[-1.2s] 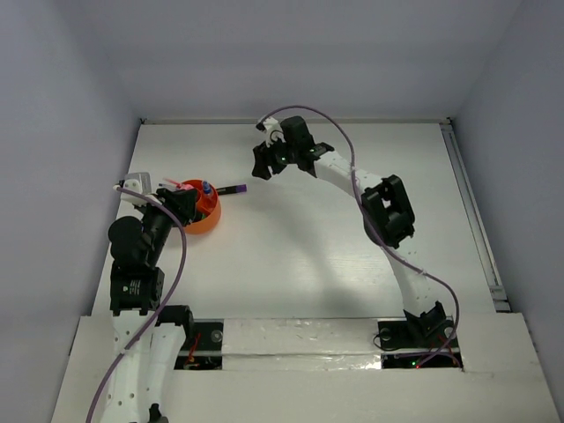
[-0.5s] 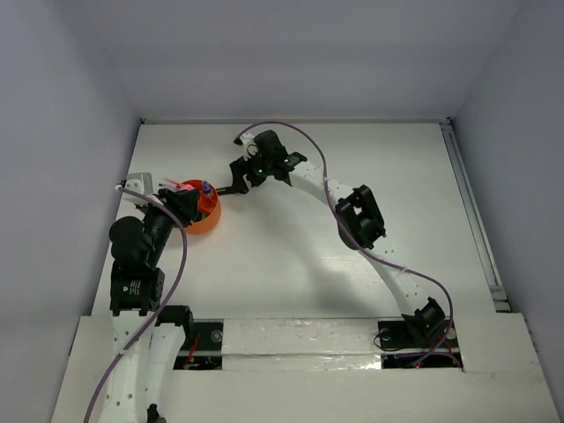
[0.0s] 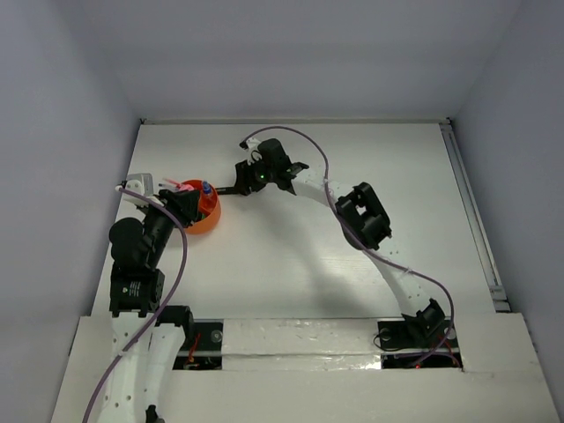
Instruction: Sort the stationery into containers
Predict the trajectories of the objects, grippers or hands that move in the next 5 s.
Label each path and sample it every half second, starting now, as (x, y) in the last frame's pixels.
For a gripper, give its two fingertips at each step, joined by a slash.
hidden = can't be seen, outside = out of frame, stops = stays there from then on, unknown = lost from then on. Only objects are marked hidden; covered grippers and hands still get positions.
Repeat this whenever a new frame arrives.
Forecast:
black highlighter with purple cap: (231, 189) (234, 189) (262, 207) (265, 209) (265, 209) (270, 211) (235, 200) (210, 203) hidden hidden hidden
right gripper: (236, 189)/(246, 196) (248, 192)/(255, 200) (267, 211)/(275, 220) (258, 203)/(268, 211) (247, 204)/(259, 208) (255, 205)/(263, 205) (221, 186)/(226, 189) (193, 181)/(199, 190) (179, 183)/(185, 192) (183, 185)/(188, 195) (191, 191)/(197, 207)

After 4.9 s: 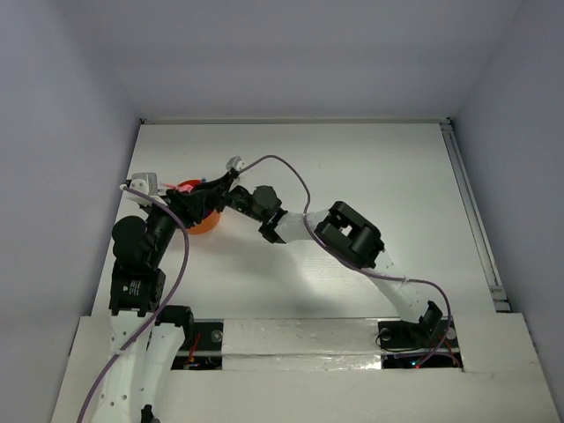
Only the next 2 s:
left gripper: (198, 191)/(205, 192) (198, 191)/(205, 192) (198, 190)/(206, 191) (189, 180)/(219, 184) (191, 172)/(219, 180)
right gripper: (190, 189)/(196, 204) (193, 197)/(204, 222) (251, 189)/(231, 206) (347, 170)/(309, 172) (374, 176)/(335, 175)

